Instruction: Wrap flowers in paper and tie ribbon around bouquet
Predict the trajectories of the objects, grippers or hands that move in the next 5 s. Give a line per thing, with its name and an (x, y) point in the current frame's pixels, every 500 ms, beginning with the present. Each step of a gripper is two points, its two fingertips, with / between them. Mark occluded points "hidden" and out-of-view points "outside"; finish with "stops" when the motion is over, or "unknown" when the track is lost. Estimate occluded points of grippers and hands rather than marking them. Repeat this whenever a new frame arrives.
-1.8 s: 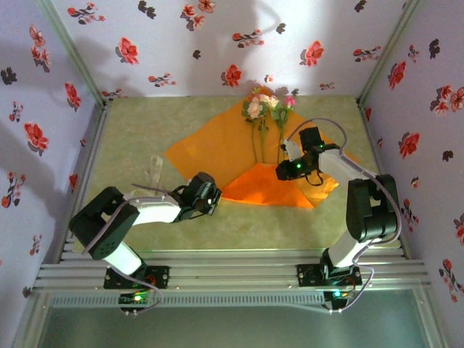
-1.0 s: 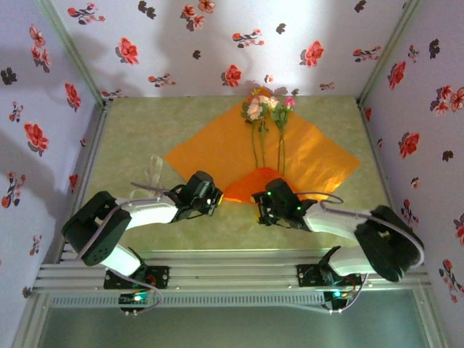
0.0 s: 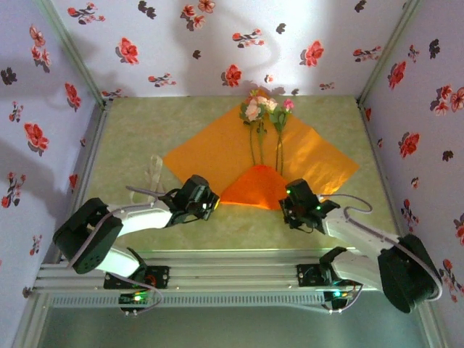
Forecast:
orange wrapping paper: (259, 154) (259, 154) (259, 154) (258, 154) (258, 154) (258, 154) (257, 154) (256, 154) (256, 154) (266, 153) (273, 154)
robot's left gripper: (218, 199)/(218, 199) (215, 203)/(217, 199) (215, 203)/(216, 202) (214, 205)/(216, 202) (216, 207)/(224, 198) (228, 209)/(228, 209) (213, 207)/(220, 201) (206, 206)/(215, 200) (207, 202)/(207, 202) (226, 193)/(226, 193) (233, 191)/(233, 191)
robot's right gripper: (282, 205)/(284, 213) (294, 210)/(297, 219) (260, 202)/(262, 203) (238, 207)/(238, 207) stops

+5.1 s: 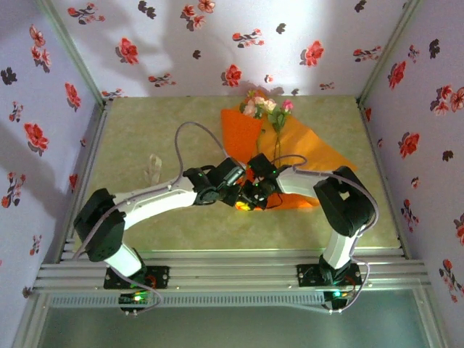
robot's left gripper: (232, 191)/(232, 191) (235, 188)/(235, 188) (246, 187)/(246, 187) (251, 189)/(251, 189) (261, 194)/(261, 194) (242, 183)/(256, 188) (235, 189)/(247, 187) (238, 196)/(243, 195) (238, 196)/(243, 195) (238, 196)/(245, 194) (238, 202)/(244, 200)
robot's right gripper: (239, 204)/(242, 206) (250, 190)/(250, 190) (267, 155)/(274, 167) (256, 162)/(260, 169) (275, 168)/(275, 168) (278, 177)/(279, 177) (278, 182)/(278, 182) (280, 184)/(281, 184) (262, 187)/(266, 188) (258, 206)/(259, 207) (258, 207)/(259, 207)

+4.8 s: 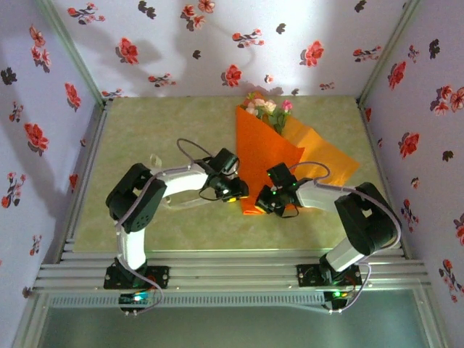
robot's left gripper: (239, 198)/(247, 196) (242, 201)/(242, 201) (243, 199)/(243, 199) (242, 207)/(249, 204) (243, 210)/(249, 207) (242, 209)/(249, 206) (243, 183)/(244, 183) (230, 179)/(242, 174) (234, 172)/(242, 167) (238, 160)/(242, 158) (234, 149)/(234, 149)

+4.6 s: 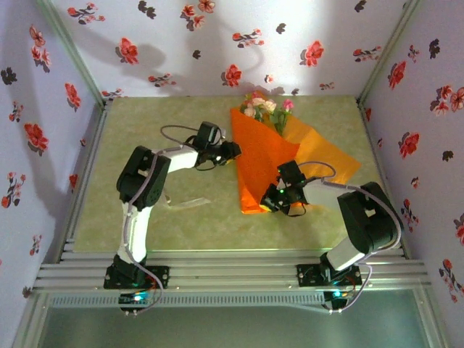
orange wrapping paper: (281, 156) (282, 156) (282, 156) (283, 156) (283, 156) (283, 156) (280, 154) (274, 150) (268, 148) (265, 148) (261, 149)
robot's left gripper: (235, 156)/(240, 153) (234, 149)/(235, 148) (232, 156)/(237, 152) (245, 198)/(248, 195) (256, 190)/(260, 187) (268, 205)/(271, 204) (266, 207)/(269, 206) (265, 206)/(267, 205) (263, 205)/(265, 203) (265, 192)/(267, 191) (266, 196)/(268, 194)
robot's right gripper: (263, 206)/(263, 206) (262, 205)/(262, 206) (261, 203)/(264, 206) (270, 196)/(275, 200) (309, 196)/(316, 205) (312, 207)/(317, 213) (316, 197)/(316, 198) (305, 184)/(305, 184) (274, 180)/(274, 180) (280, 174)/(281, 174) (266, 172)/(267, 172)

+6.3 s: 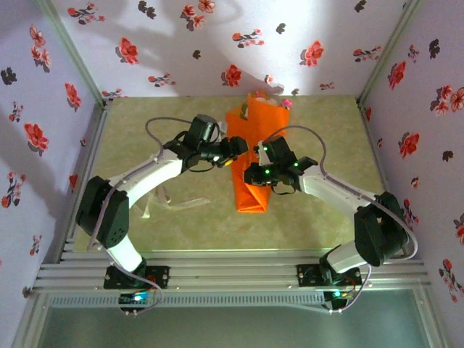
robot's left gripper: (236, 157)/(247, 149) (238, 168)/(243, 166) (230, 181)/(230, 181) (224, 184)/(226, 183) (218, 183)/(228, 182) (243, 190)/(248, 188) (236, 201)/(239, 199) (236, 201)/(239, 200) (236, 201)/(239, 200) (236, 201)/(238, 200) (228, 193)/(240, 187)
robot's right gripper: (245, 179)/(245, 179) (242, 181)/(242, 181) (248, 177)/(259, 179) (265, 188)/(275, 194) (262, 191)/(269, 196) (262, 190)/(269, 195) (258, 189)/(266, 194) (259, 193)/(267, 198) (261, 205)/(264, 207) (261, 196)/(268, 199) (264, 194)/(273, 198)

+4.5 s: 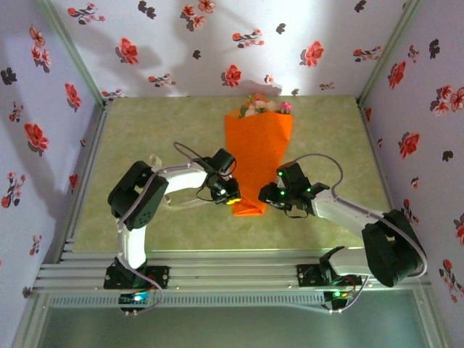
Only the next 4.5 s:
orange wrapping paper: (255, 149) (257, 150) (257, 150) (257, 150) (253, 150) (245, 151) stops
peach flower with stem: (250, 133) (249, 133) (249, 133) (250, 133) (249, 133) (247, 134) (245, 134) (241, 133) stops
white flower with stem: (261, 128) (261, 129) (261, 129) (261, 129) (260, 129) (257, 129) (255, 129) (252, 128) stops
pink flower with stem: (275, 132) (275, 132) (275, 132) (275, 132) (274, 132) (269, 130) (267, 130) stops
robot's left gripper: (236, 201)/(238, 200) (227, 196)/(239, 191) (230, 188)/(241, 182) (236, 183)/(238, 182) (232, 183)/(232, 183) (223, 194)/(223, 194) (223, 194)/(223, 194) (223, 194)/(223, 194) (223, 191)/(223, 191) (216, 184)/(224, 179)
robot's right gripper: (261, 197)/(267, 200) (265, 195)/(273, 199) (262, 193)/(271, 197) (262, 193)/(270, 197) (264, 190)/(275, 195) (261, 180)/(271, 186) (259, 176)/(259, 176) (255, 167)/(260, 171) (259, 167)/(263, 169) (262, 170)/(263, 170)

